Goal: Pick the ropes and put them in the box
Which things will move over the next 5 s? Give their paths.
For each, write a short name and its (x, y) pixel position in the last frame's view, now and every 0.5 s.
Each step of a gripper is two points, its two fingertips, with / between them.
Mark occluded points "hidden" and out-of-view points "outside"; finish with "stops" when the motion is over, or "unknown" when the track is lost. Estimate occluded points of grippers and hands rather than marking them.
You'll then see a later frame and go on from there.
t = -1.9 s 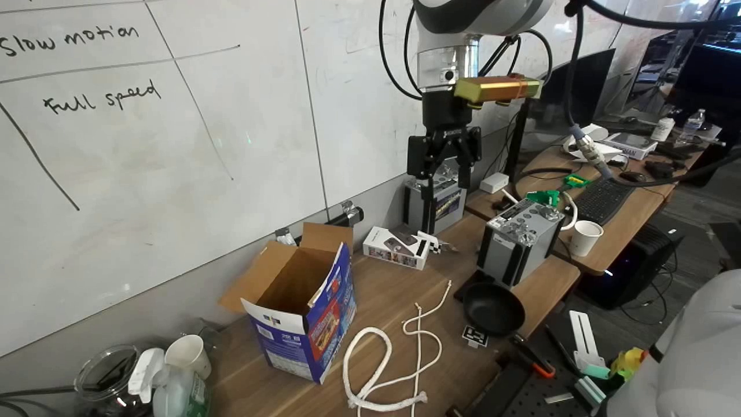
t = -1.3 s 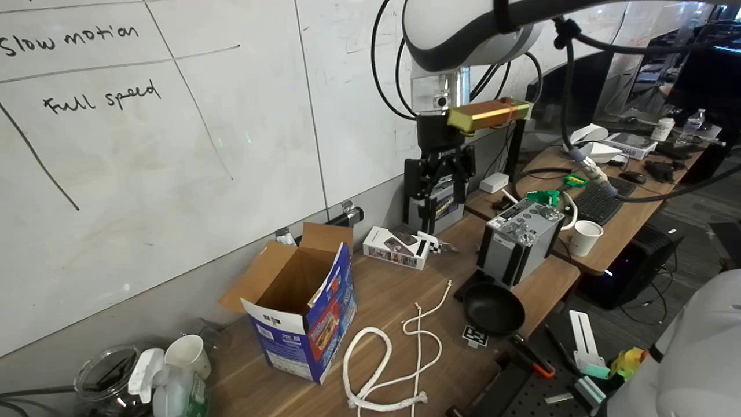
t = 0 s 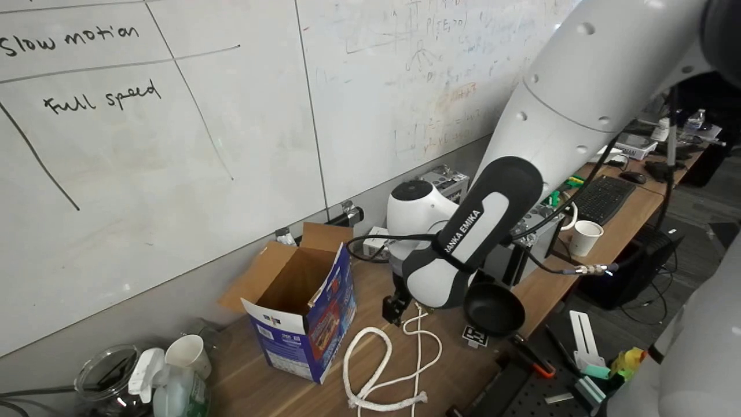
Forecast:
thick white rope: (377, 373) (377, 373) (377, 373) (377, 373) (377, 373) (377, 373) (376, 373) (377, 372) (380, 361) (378, 322) (362, 264)
gripper: (421, 300)/(397, 323) (407, 323)/(383, 343) (400, 336)/(374, 354) (402, 339)/(376, 355) (401, 339)/(376, 354) (400, 339)/(376, 353) (391, 342)/(382, 347) (394, 343)/(390, 345) (397, 322)/(393, 325) (389, 272)/(385, 276) (370, 207)/(366, 210)

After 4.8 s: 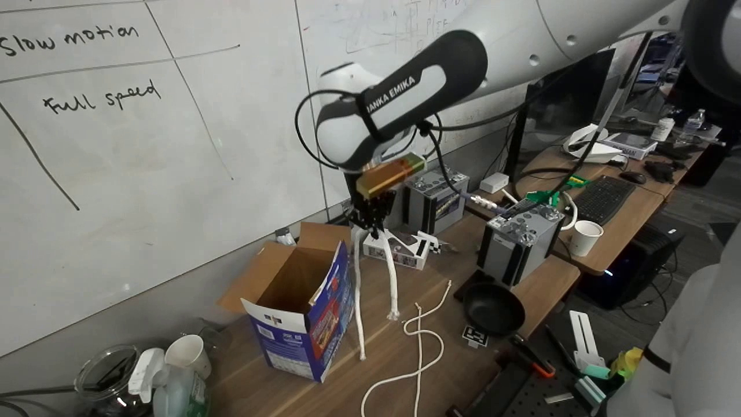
thick white rope: (373, 284) (346, 235) (313, 222) (310, 239) (324, 266) (335, 275) (345, 284) stops
gripper: (382, 233)/(377, 237) (342, 177)/(337, 180) (290, 164)/(284, 167) (283, 191)/(278, 193) (301, 232)/(296, 233) (315, 249)/(305, 252) (330, 247)/(302, 257) (348, 237)/(317, 251) (390, 225)/(360, 243) (404, 244)/(382, 265) (403, 264)/(388, 285)

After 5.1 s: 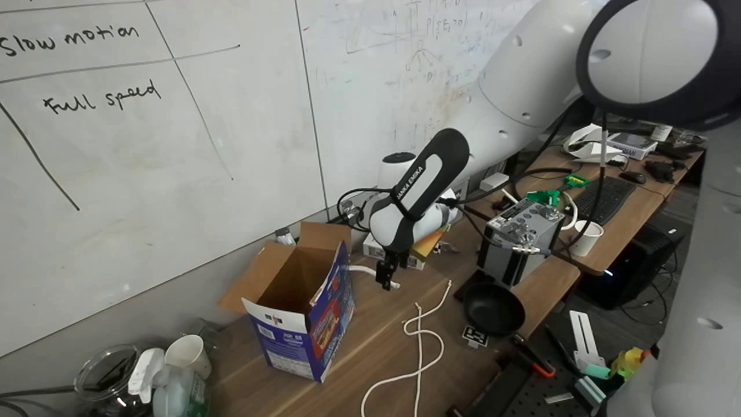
thick white rope: (345, 284) (345, 284) (345, 284) (345, 284) (345, 285) (338, 275) (331, 264) (320, 258) (309, 269) hidden hidden
gripper: (402, 267)/(388, 287) (396, 277)/(384, 297) (392, 275)/(380, 294) (389, 282)/(382, 293) (386, 288)/(385, 290) (377, 279)/(375, 281) (352, 248)/(350, 251) (328, 224)/(325, 228) (313, 245)/(311, 248) (314, 259)/(311, 263) (320, 249)/(307, 266)

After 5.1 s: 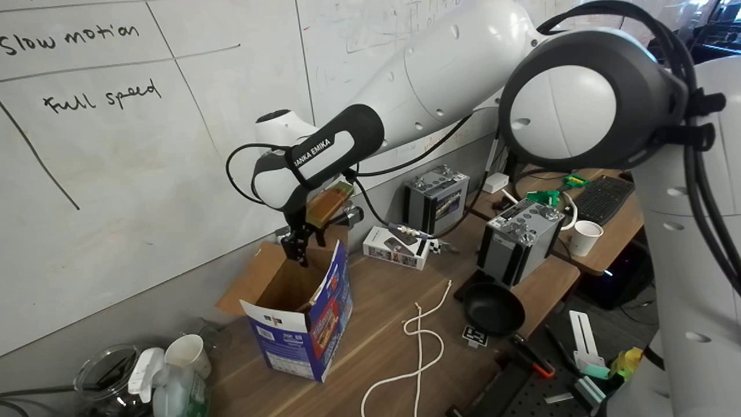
gripper: (322, 246)/(307, 264) (342, 218)/(320, 239) (380, 215)/(354, 238) (420, 256)/(393, 277) (443, 285)/(416, 299) (443, 305)/(417, 316) (439, 320)/(414, 332) (436, 326)/(411, 338) (434, 326)/(410, 339) (428, 328)/(413, 336) (422, 331)/(419, 333)

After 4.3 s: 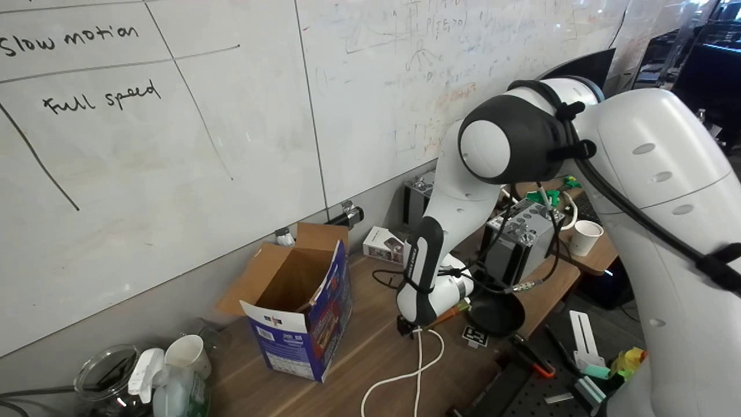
thin white rope: (412, 353) (412, 353) (412, 353) (405, 346) (390, 316) (373, 254) (338, 237) (321, 230) (320, 235) (327, 249) (329, 259)
gripper: (431, 327)/(412, 338) (423, 331)/(418, 334) (423, 330)/(420, 332) (411, 308)/(408, 310) (396, 264)/(392, 266) (367, 208)/(363, 210) (320, 164)/(315, 167) (280, 151)/(275, 154) (282, 166)/(278, 168) (298, 194)/(294, 196) (295, 218)/(291, 220)

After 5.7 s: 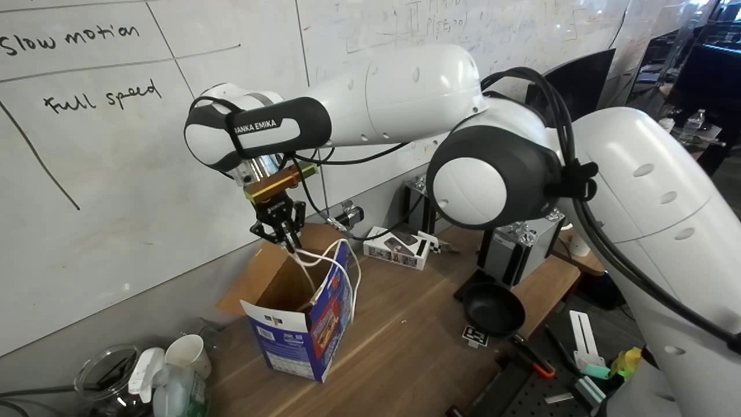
gripper: (301, 246)/(295, 250) (309, 237)/(286, 253) (312, 205)/(281, 225) (328, 170)/(296, 190) (336, 174)/(309, 195) (360, 206)/(338, 228) (397, 245)/(380, 268) (412, 283)/(404, 309) (402, 281)/(394, 307) (380, 280)/(370, 305) (367, 285)/(354, 308)

